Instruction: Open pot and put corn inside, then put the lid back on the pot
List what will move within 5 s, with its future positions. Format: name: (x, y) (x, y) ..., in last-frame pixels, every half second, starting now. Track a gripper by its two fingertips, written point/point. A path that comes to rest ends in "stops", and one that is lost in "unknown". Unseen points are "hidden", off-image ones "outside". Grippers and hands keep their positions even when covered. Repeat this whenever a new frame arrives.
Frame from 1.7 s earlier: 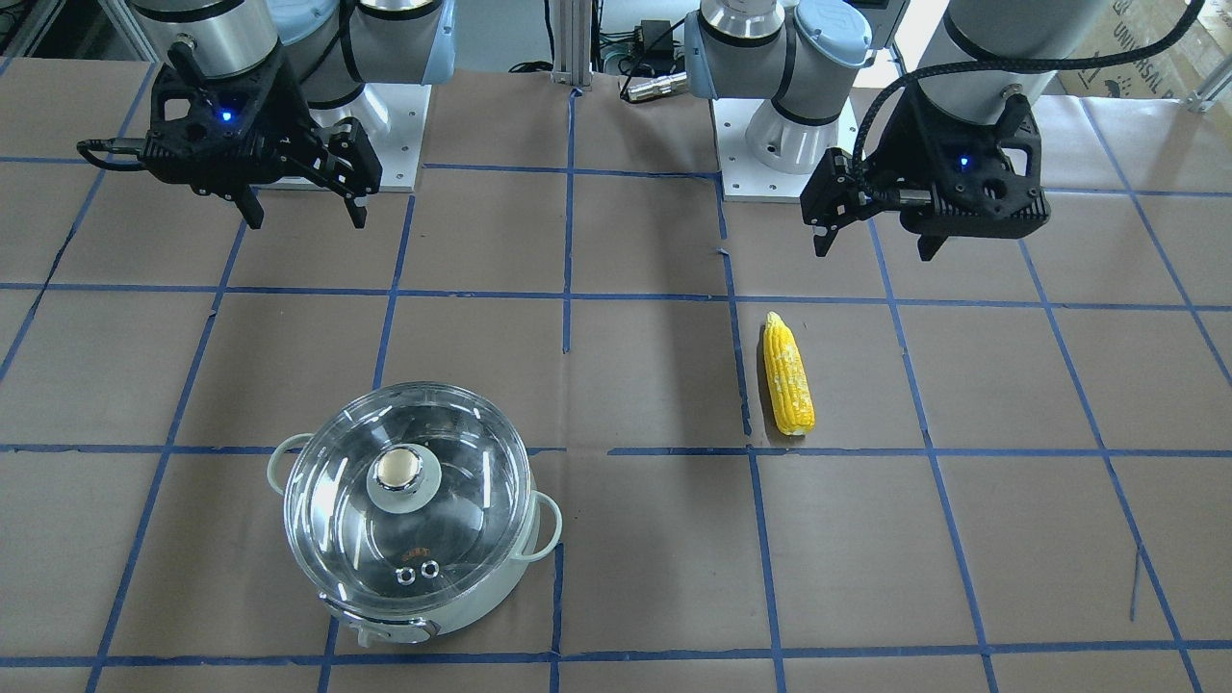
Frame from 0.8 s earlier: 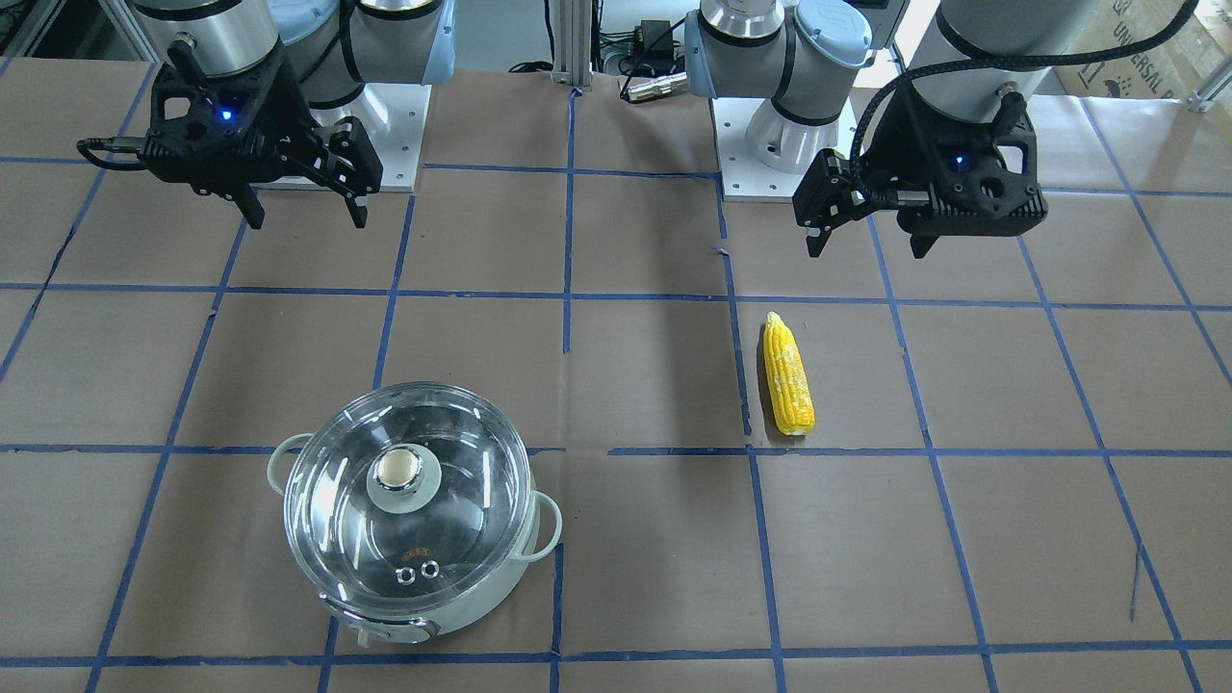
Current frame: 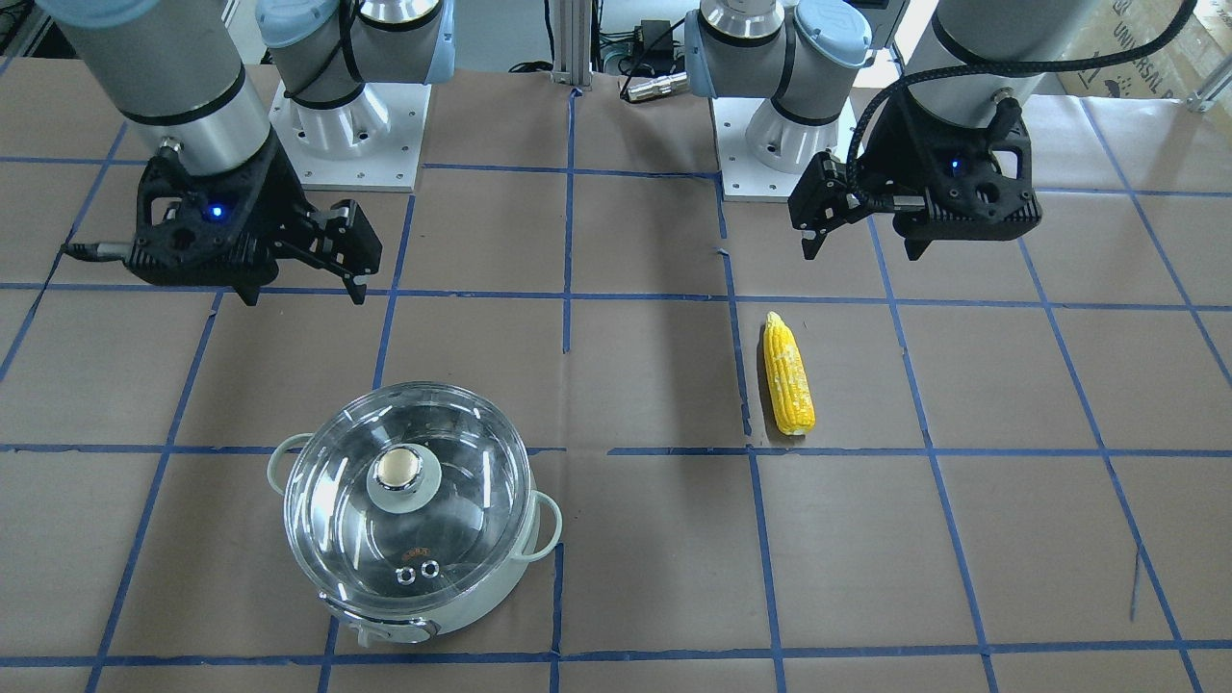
glass pot lid: (408, 495) (408, 495) (408, 495) (408, 495) (408, 495) (390, 443) (369, 381) (352, 331) (338, 289) (325, 250) (325, 248)
robot's left gripper: (906, 254)/(810, 255) (905, 255)/(810, 256) (905, 257)/(809, 257) (904, 259)/(808, 259) (903, 258)/(807, 258) (904, 258)/(809, 258) (897, 272)/(805, 271) (860, 340)/(780, 336) (841, 382)/(771, 378) (823, 391)/(760, 388) (806, 397)/(762, 394)
robot's right gripper: (355, 303)/(256, 304) (416, 402)/(314, 410) (440, 470)/(347, 479) (442, 476)/(358, 484) (431, 479)/(372, 484) (424, 466)/(373, 471) (393, 369)/(338, 375) (349, 243)/(293, 247) (345, 220)/(291, 223) stops

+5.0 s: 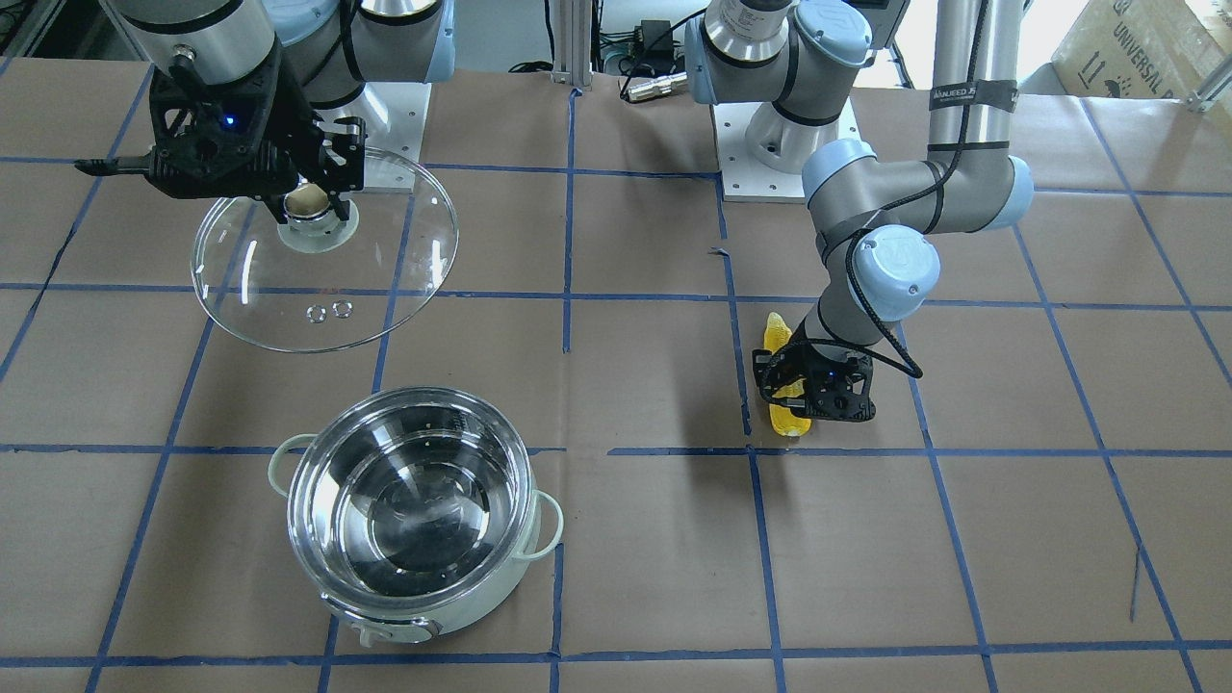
glass pot lid: (325, 248) (325, 247) (325, 245) (306, 245) (267, 246) (254, 244) (254, 239) (256, 234) (290, 283) (335, 350) (380, 416)
yellow corn cob: (785, 375) (742, 374) (699, 372) (631, 388) (536, 421) (481, 463) (463, 490) (456, 511) (449, 515) (441, 515) (433, 514)
robot's left gripper: (805, 397)/(762, 394) (778, 391)/(759, 390) (710, 391)/(688, 391) (618, 418)/(594, 417) (545, 445)/(519, 444) (488, 486)/(461, 485) (461, 511)/(438, 510) (478, 500)/(411, 499) (604, 462)/(511, 458) (778, 350)/(685, 350) (854, 262)/(762, 265)
robot's right gripper: (339, 220)/(285, 223) (340, 217)/(286, 220) (340, 216)/(286, 219) (334, 216)/(280, 219) (281, 221)/(226, 220) (266, 220)/(211, 217) (268, 211)/(214, 208) (268, 208)/(214, 205) (269, 205)/(214, 202) (293, 247)/(236, 247) (399, 385)/(341, 392)

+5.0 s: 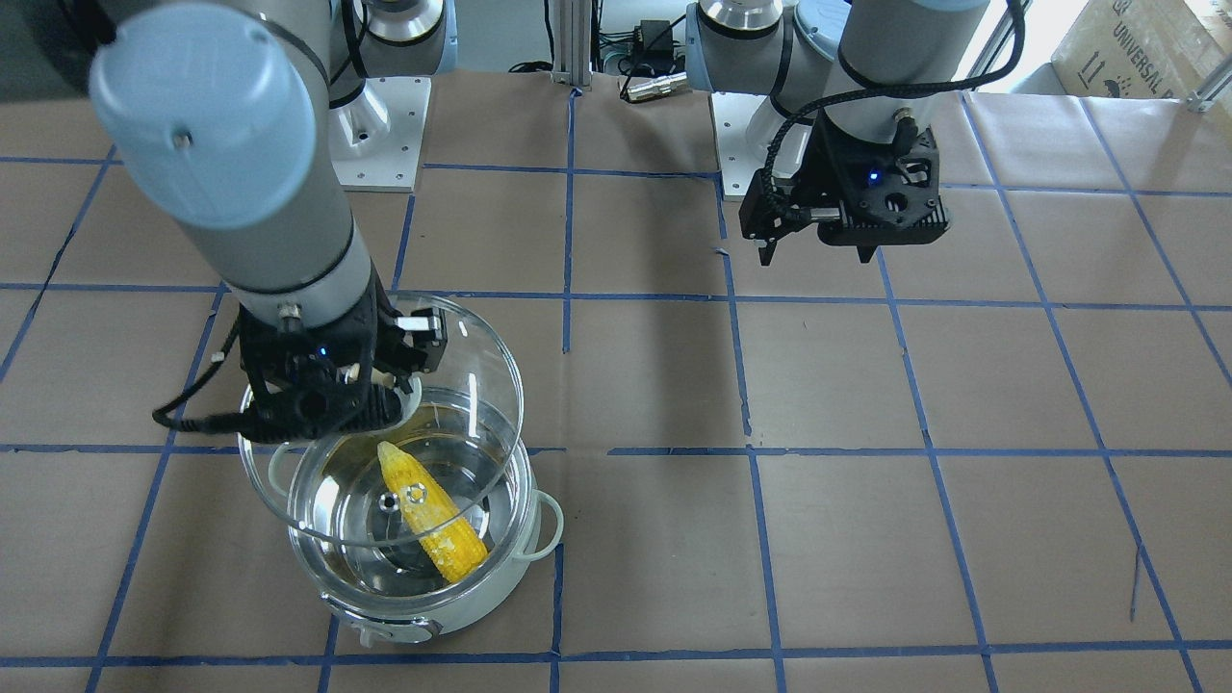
glass pot lid: (381, 418) (391, 444) (400, 470) (403, 480) (404, 485) (405, 489) stops
robot's left gripper: (855, 261)/(764, 264) (871, 245)/(781, 248) (876, 241)/(784, 246) (881, 234)/(789, 239) (893, 236)/(801, 244) stops
robot's right gripper: (400, 388)/(343, 396) (424, 457)/(371, 467) (423, 457)/(372, 466) (422, 465)/(371, 475) (422, 472)/(371, 481) (423, 474)/(372, 484) (426, 479)/(372, 489) (439, 471)/(343, 487) (402, 377)/(296, 390) (361, 239)/(257, 244) (355, 223)/(252, 227)

